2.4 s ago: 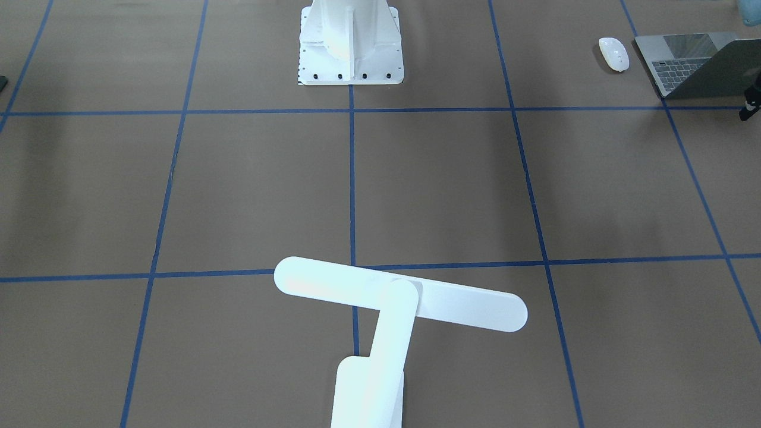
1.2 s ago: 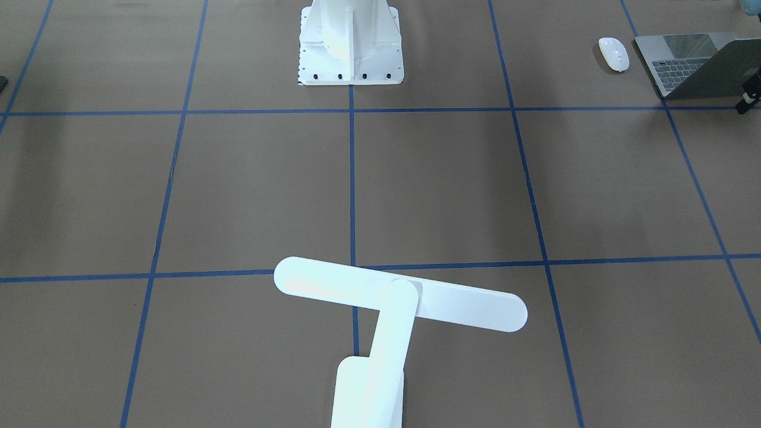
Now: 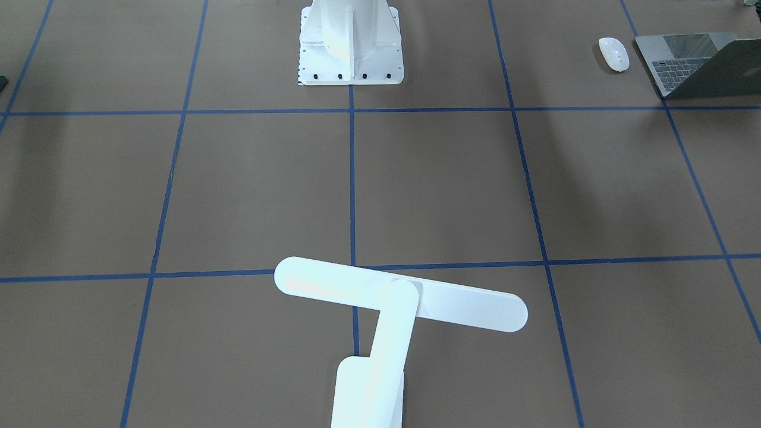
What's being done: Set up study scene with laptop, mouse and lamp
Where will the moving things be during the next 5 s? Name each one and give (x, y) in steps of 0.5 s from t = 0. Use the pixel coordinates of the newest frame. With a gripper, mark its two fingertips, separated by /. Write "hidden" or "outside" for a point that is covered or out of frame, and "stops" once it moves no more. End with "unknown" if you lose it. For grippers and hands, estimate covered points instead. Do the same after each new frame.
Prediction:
grey laptop: (711, 67) (711, 67) (711, 67) (711, 67) (711, 67) (711, 67) (715, 67) (724, 77) (738, 108) (727, 130) (677, 135)
robot's left gripper: outside outside outside outside outside outside outside outside outside outside (655, 106)/(656, 108)

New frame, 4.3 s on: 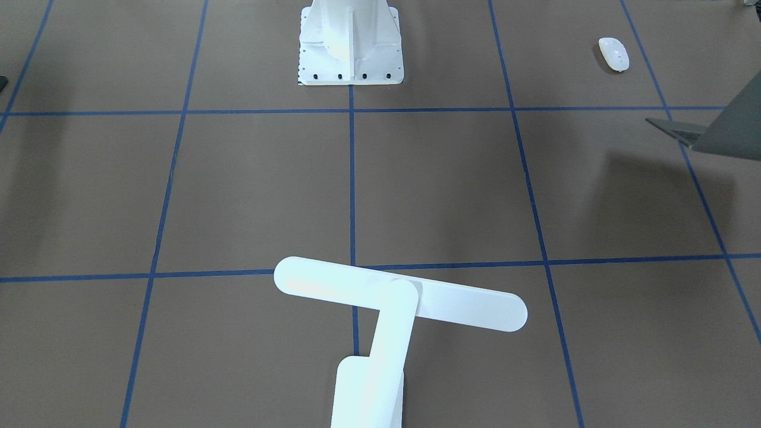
grey laptop: (747, 127) (697, 133) (621, 145) (503, 167) (385, 190) (352, 209) (355, 226) (357, 239) stops
robot's left gripper: outside (738, 107)/(739, 109) (545, 104)/(546, 106) (409, 131)/(410, 134) (352, 162)/(352, 165) (344, 209)/(344, 211) (352, 232)/(352, 234) (354, 248)/(354, 251) (356, 252)/(356, 255) (356, 231)/(355, 262) (403, 178)/(398, 209)

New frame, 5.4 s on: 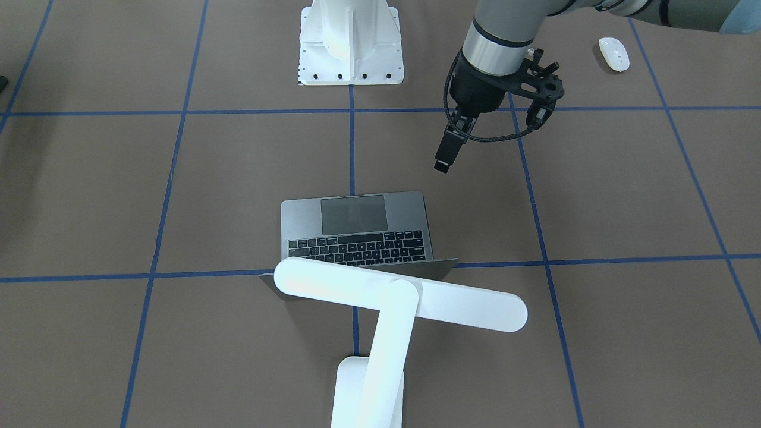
robot's left gripper: (454, 143)/(440, 170) (498, 118)/(466, 137) (519, 98)/(481, 107) (548, 89)/(505, 93) (560, 86)/(516, 87) (564, 84)/(520, 85) (567, 78)/(522, 78) (568, 76)/(523, 76) stops

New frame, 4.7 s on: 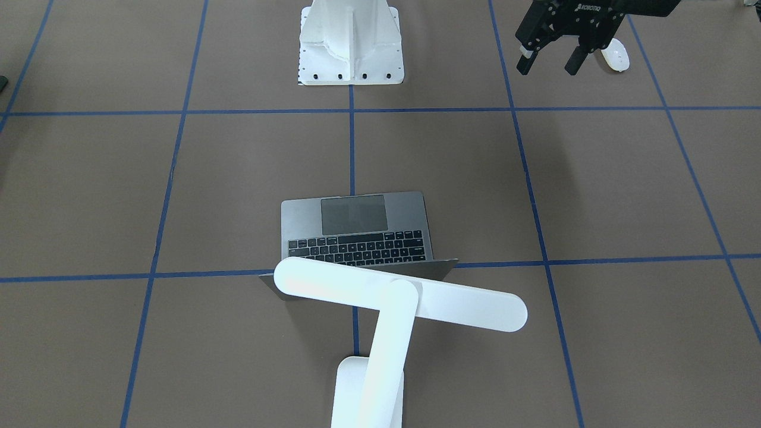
black mouse pad: (2, 83) (2, 83) (2, 83) (2, 83) (2, 84) (2, 85) (2, 90) (2, 104) (15, 128) (32, 156) (61, 180)
robot's left gripper: (567, 74)/(522, 73) (568, 71)/(524, 70) (570, 71)/(525, 70) (570, 69)/(525, 67) (570, 66)/(525, 63) (570, 65)/(525, 63) (572, 65)/(527, 62) (573, 63)/(528, 61) (576, 60)/(531, 58) stops
robot's right gripper: outside outside outside outside outside outside outside outside outside outside (71, 191)/(70, 191)

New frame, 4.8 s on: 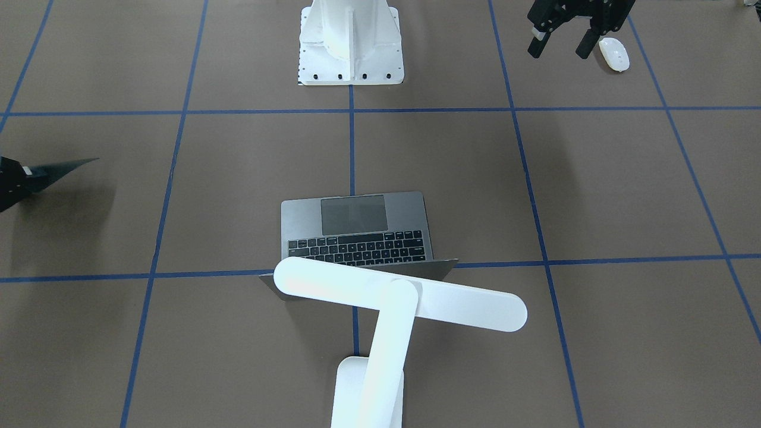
black mouse pad: (43, 175) (97, 192) (138, 207) (160, 219) (178, 229) (183, 234) stops
robot's left gripper: (578, 57)/(534, 56) (580, 59)/(535, 59) (580, 61)/(536, 61) (580, 61)/(536, 61) (580, 60)/(536, 60) (581, 58)/(537, 58) (584, 58)/(539, 59) (597, 63)/(551, 66) (620, 71)/(571, 73) (634, 90)/(584, 90) (649, 108)/(601, 104)
robot's right gripper: (44, 182)/(43, 182) (109, 207)/(109, 207) (148, 231)/(147, 231) (180, 245)/(179, 245) (202, 249)/(192, 256) (218, 256)/(207, 263) (214, 267)/(203, 273) (185, 264)/(169, 267) (134, 254)/(111, 257) (71, 251)/(37, 257) (33, 243)/outside

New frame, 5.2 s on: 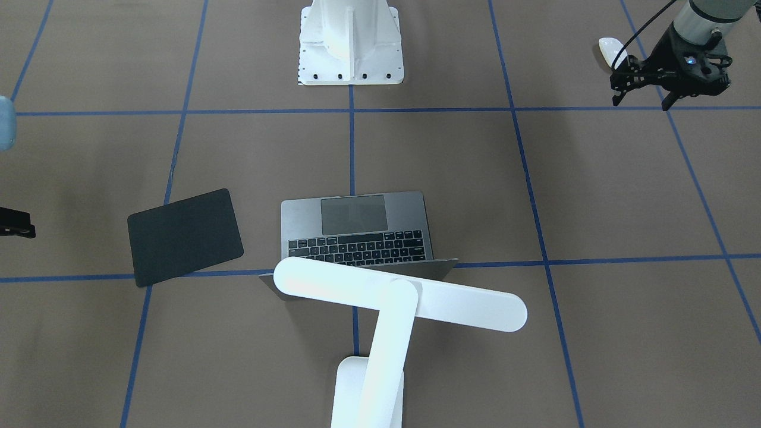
robot's left gripper: (662, 108)/(616, 104) (694, 88)/(653, 85) (702, 72)/(670, 72) (692, 63)/(662, 66) (674, 68)/(644, 73) (656, 72)/(625, 78) (654, 69)/(622, 73) (654, 67)/(623, 71) (645, 64)/(614, 69) (635, 59)/(604, 65) (628, 53)/(598, 60)
robot's right gripper: (25, 242)/outside (23, 243)/outside (24, 242)/outside (28, 238)/outside (30, 239)/outside (33, 241)/outside (37, 241)/outside (42, 240)/outside stops

